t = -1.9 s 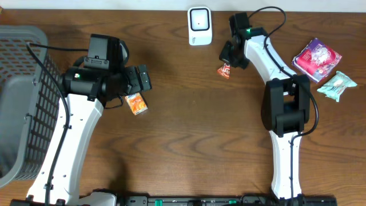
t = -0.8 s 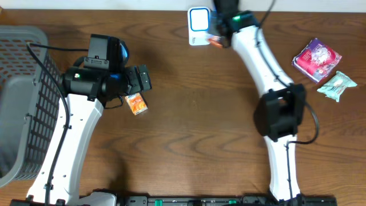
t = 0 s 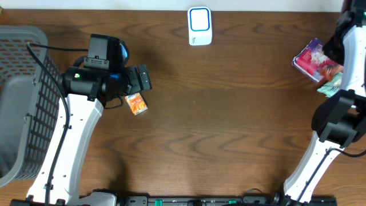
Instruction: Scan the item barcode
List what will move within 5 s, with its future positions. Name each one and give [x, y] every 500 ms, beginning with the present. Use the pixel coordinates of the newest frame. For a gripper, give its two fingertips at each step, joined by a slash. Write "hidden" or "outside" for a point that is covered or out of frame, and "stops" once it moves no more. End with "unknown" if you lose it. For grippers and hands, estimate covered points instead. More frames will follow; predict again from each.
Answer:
red-brown snack bar: [334, 70] [329, 80] stops
small orange packet: [136, 103] [136, 103] [136, 103] [136, 103] [136, 103] [136, 103] [153, 101] [170, 99] [181, 97] stops
left gripper: [106, 90]/[148, 86] [106, 90]/[148, 86] [106, 90]/[148, 86] [106, 91]/[146, 86] [104, 91]/[144, 85] [103, 92]/[141, 84] [129, 97]/[160, 90] [154, 102]/[179, 95] [147, 95]/[177, 86] [104, 97]/[144, 78] [101, 99]/[142, 78]
right gripper: [330, 60]/[339, 65] [315, 50]/[347, 66] [226, 61]/[259, 68] [175, 70]/[208, 72] [179, 77]/[212, 79] [184, 84]/[216, 86] [203, 79]/[236, 83] [222, 75]/[255, 81] [225, 68]/[257, 73] [194, 70]/[223, 72] [186, 85]/[199, 93]

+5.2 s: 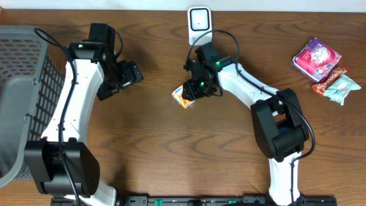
small orange packet: [184, 96] [184, 98] [180, 89] hidden hidden hidden hidden [341, 78] [334, 86] stops
right gripper: [183, 92]/[190, 101] [184, 93]/[189, 101] [183, 85]/[188, 90] [198, 36]/[206, 38] [198, 19]/[207, 19] [208, 19]/[218, 19] [278, 36]/[289, 39] [331, 67]/[346, 73] [319, 67]/[349, 81] [318, 66]/[350, 92] [284, 128]/[323, 140]

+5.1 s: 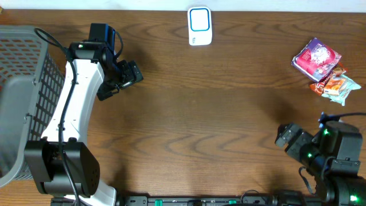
left gripper: [101, 99]/[141, 78] [101, 99]/[141, 78] [101, 99]/[141, 78] [101, 99]/[141, 78] [101, 99]/[141, 78] [101, 99]/[141, 78] [101, 99]/[141, 78] [101, 99]/[141, 78] [101, 99]/[141, 78] [100, 101]/[141, 81] [94, 110]/[135, 95]
right gripper: [277, 141]/[317, 150] [277, 139]/[317, 138] [266, 121]/[301, 119] [260, 115]/[294, 109] [263, 113]/[298, 108] [261, 116]/[295, 113] stops

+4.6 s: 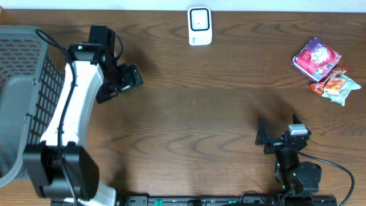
left gripper: [99, 102]/[141, 82] [93, 112]/[133, 98] [88, 117]/[128, 109] [90, 114]/[126, 111] [92, 109]/[123, 109] [88, 107]/[121, 108] [91, 111]/[124, 111] [96, 116]/[128, 115] stops

